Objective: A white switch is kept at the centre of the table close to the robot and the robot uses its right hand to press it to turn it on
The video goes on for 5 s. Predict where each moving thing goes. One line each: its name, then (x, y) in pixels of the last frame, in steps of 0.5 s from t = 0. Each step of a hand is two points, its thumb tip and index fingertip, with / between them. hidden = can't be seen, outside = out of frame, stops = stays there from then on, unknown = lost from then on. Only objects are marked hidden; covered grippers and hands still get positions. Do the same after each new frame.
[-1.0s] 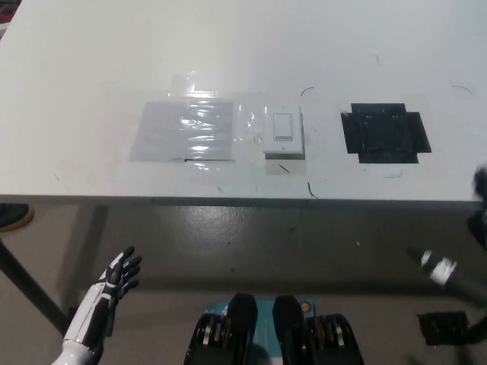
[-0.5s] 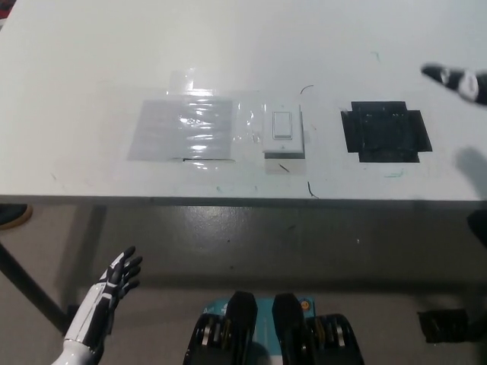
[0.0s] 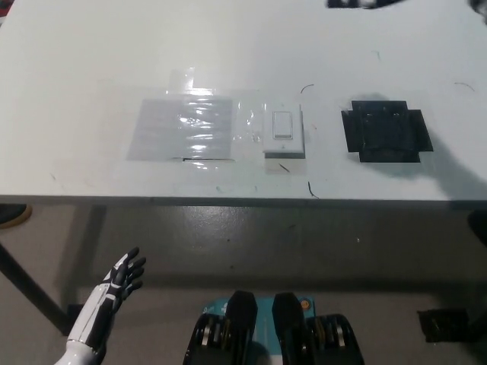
left robot hand: (125, 265)/(137, 249) (128, 265)/(141, 249) (136, 268)/(147, 252) (136, 265)/(148, 248) (135, 262)/(146, 245) (134, 260)/(145, 243) (134, 259)/(145, 241) stops
right robot hand: (327, 4)/(335, 0) (282, 62)/(255, 0) (282, 108)/(248, 33) (284, 131)/(248, 66) (286, 144)/(252, 81) (296, 174)/(258, 118) (304, 181)/(266, 128) (308, 184)/(270, 131) (313, 186)/(274, 134) (312, 186)/(274, 135) (310, 172)/(271, 119)

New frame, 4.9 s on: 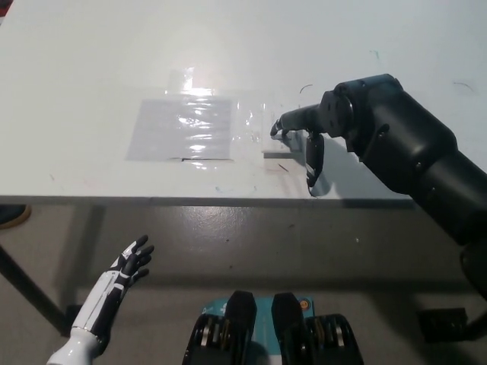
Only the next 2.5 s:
left robot hand: (134, 255)/(145, 237) (133, 257)/(145, 238) (133, 258)/(145, 241) (134, 260)/(145, 243) (136, 252)/(147, 238) (127, 243)/(142, 227)
right robot hand: (310, 186)/(272, 135) (309, 118)/(267, 54) (338, 58)/(311, 9) (411, 118)/(380, 0) (396, 310)/(391, 176) (386, 315)/(419, 240)

